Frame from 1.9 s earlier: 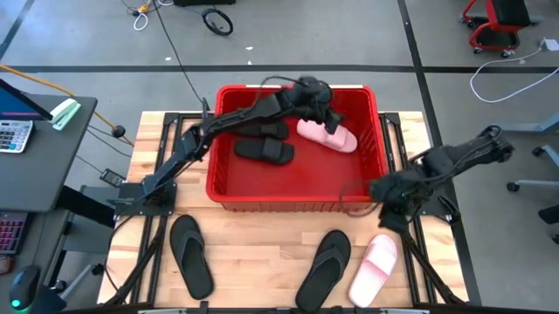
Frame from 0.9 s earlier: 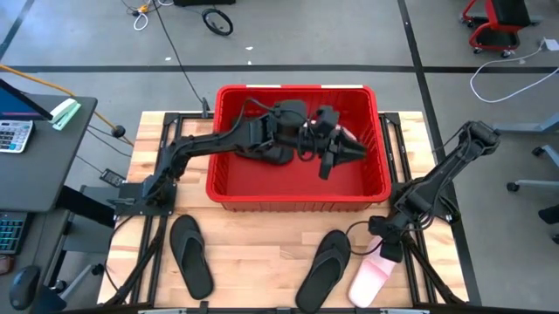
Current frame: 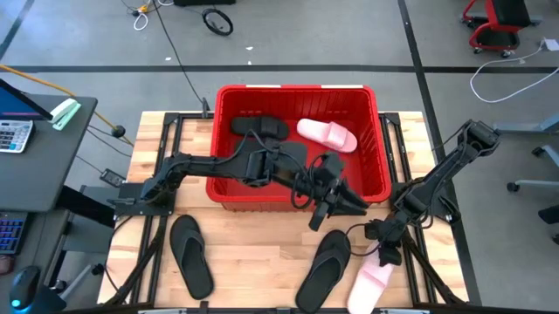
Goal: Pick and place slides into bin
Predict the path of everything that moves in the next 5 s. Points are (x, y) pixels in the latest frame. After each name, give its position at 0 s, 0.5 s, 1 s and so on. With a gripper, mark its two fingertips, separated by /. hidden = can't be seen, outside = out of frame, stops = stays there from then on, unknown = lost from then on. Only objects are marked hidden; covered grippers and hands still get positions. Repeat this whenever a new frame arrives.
pink slide sandal: (370, 279) (370, 280) (360, 278) (350, 277) (327, 200) (321, 156) (329, 147) stops
left gripper: (369, 207)/(366, 214) (370, 192)/(369, 197) (370, 190)/(369, 194) (370, 187)/(369, 191) (373, 174)/(372, 179) (362, 140)/(362, 145) (361, 139)/(360, 143) (360, 144)/(359, 148) (358, 146)/(357, 150) (353, 143)/(352, 146) (332, 131)/(329, 135)
right gripper: (377, 248)/(383, 251) (377, 249)/(383, 252) (371, 248)/(375, 252) (364, 248)/(368, 252) (355, 183)/(357, 188) (345, 147)/(346, 152) (347, 142)/(347, 147) (348, 142)/(348, 147) (344, 136)/(347, 144) (340, 124)/(345, 135) (355, 119)/(358, 125)

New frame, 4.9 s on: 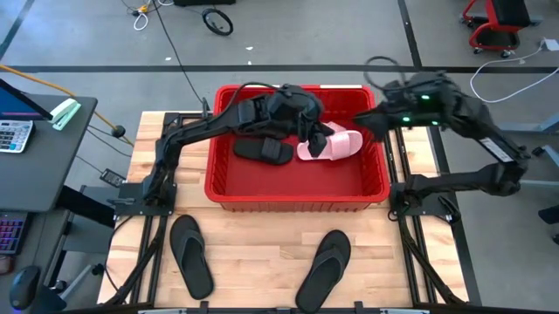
left gripper: (335, 131)/(332, 134) (321, 130)/(320, 135) (325, 136)/(324, 141) (329, 141)/(328, 146) (336, 150)/(334, 155) (332, 143)/(329, 149) (330, 137)/(329, 146) (327, 133)/(324, 146) (323, 129)/(319, 147) (320, 125)/(314, 147) (319, 127)/(314, 151)
right gripper: (353, 118)/(356, 124) (365, 124)/(367, 128) (358, 125)/(360, 129) (351, 127)/(353, 131) stops

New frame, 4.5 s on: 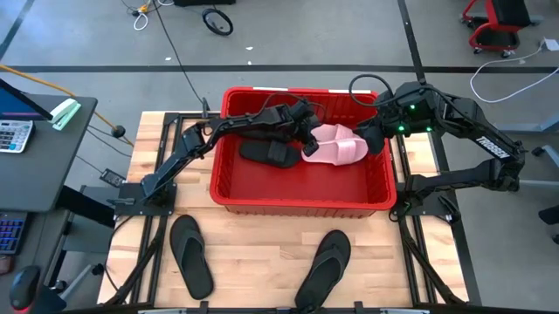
pink slide sandal: (335, 152) (335, 155) (335, 158) (335, 160) (334, 160) (332, 160) (331, 163) (332, 166) (334, 162) stops
left gripper: (320, 125)/(314, 147) (319, 127)/(314, 151) (318, 129)/(314, 156) (317, 131)/(314, 160) (317, 130)/(313, 158) (316, 129)/(313, 157) (316, 130)/(313, 159) (317, 130)/(315, 160) (319, 126)/(319, 153) (324, 134)/(323, 161) (330, 142)/(327, 168)

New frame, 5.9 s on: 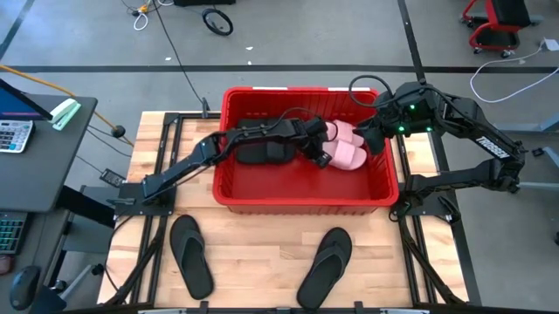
black flip-flop: (191, 256) (191, 256) (191, 256) (191, 256) (191, 256) (191, 256) (191, 256) (191, 256) (191, 256) (198, 266) (210, 275)
left gripper: (328, 138)/(326, 162) (334, 131)/(333, 152) (332, 131)/(331, 138) (282, 171)/(279, 181) (229, 250)/(220, 261) (220, 252)/(208, 261) (212, 253)/(195, 261) (205, 254)/(186, 261) (203, 254)/(188, 260) (205, 262)/(196, 266) (212, 270)/(208, 273)
right gripper: (352, 130)/(354, 133) (352, 131)/(354, 134) (365, 195)/(369, 201) (361, 232)/(364, 242) (351, 238)/(354, 249) (350, 239)/(352, 251) (348, 241)/(351, 253) stops

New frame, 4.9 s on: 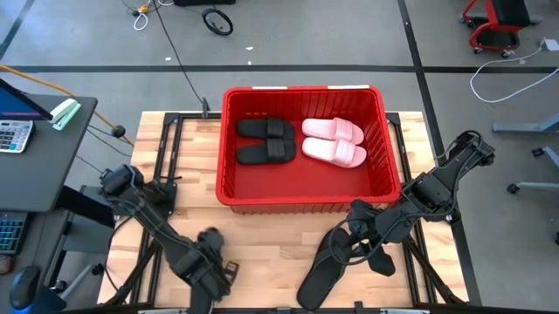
black flip-flop: (205, 275) (229, 278) (261, 216) (261, 173) (262, 169) (272, 168) (279, 167) (275, 165) (275, 162) (276, 160) (276, 167)
left gripper: (208, 270)/(204, 272) (230, 271)/(226, 275) (263, 211)/(261, 215) (267, 166)/(266, 171) (272, 162)/(271, 167) (281, 163)/(281, 167) (288, 163)/(288, 167) (284, 162)/(284, 166) (286, 158)/(286, 163) (288, 156)/(288, 161) (289, 161)/(288, 167)

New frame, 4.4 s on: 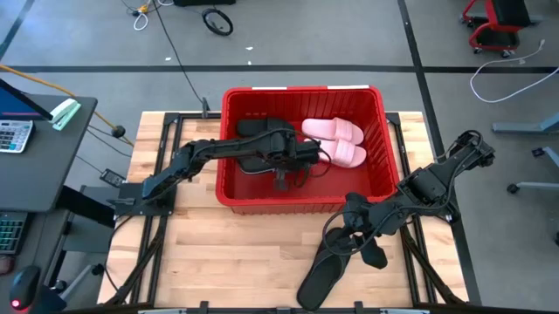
black flip-flop: (276, 159) (276, 165) (277, 172) (277, 177) stops
left gripper: (287, 155)/(287, 160) (288, 160)/(288, 166) (289, 165)/(289, 172) (290, 165)/(289, 176) (290, 158)/(288, 175) (294, 153)/(290, 170) (299, 148)/(293, 164) (304, 143)/(295, 158) (292, 171)/(290, 186) (292, 196)/(292, 216) (291, 206)/(291, 223)
right gripper: (336, 237)/(342, 250) (336, 237)/(342, 250) (336, 237)/(342, 250) (336, 237)/(342, 250) (336, 237)/(342, 250) (339, 238)/(345, 251) (342, 238)/(349, 252) (346, 238)/(352, 253) (341, 242)/(348, 255) (342, 243)/(347, 254) (343, 246)/(347, 250)

